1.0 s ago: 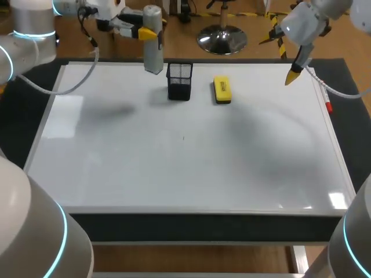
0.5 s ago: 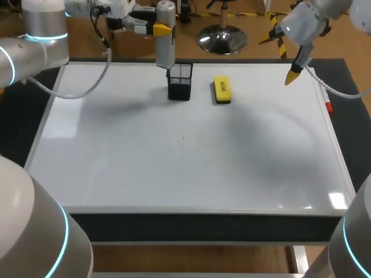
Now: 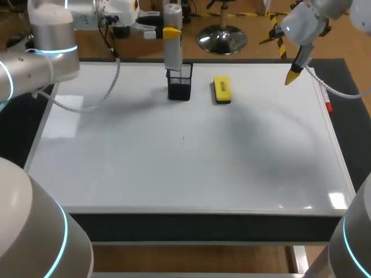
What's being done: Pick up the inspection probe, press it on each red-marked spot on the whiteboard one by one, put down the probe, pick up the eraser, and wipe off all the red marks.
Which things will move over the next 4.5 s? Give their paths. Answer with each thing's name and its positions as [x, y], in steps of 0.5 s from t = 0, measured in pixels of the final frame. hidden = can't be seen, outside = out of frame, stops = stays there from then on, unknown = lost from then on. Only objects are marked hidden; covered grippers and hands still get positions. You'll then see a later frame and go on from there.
gray cylindrical inspection probe: [173, 37] [179, 39] [180, 41] [180, 42] [179, 45] [180, 50] [180, 55] [180, 61] [181, 64] [181, 67]
robot's left gripper: [178, 24] [184, 25] [184, 28] [184, 29] [184, 32] [184, 37] [183, 44] [184, 50] [184, 52] [185, 53]

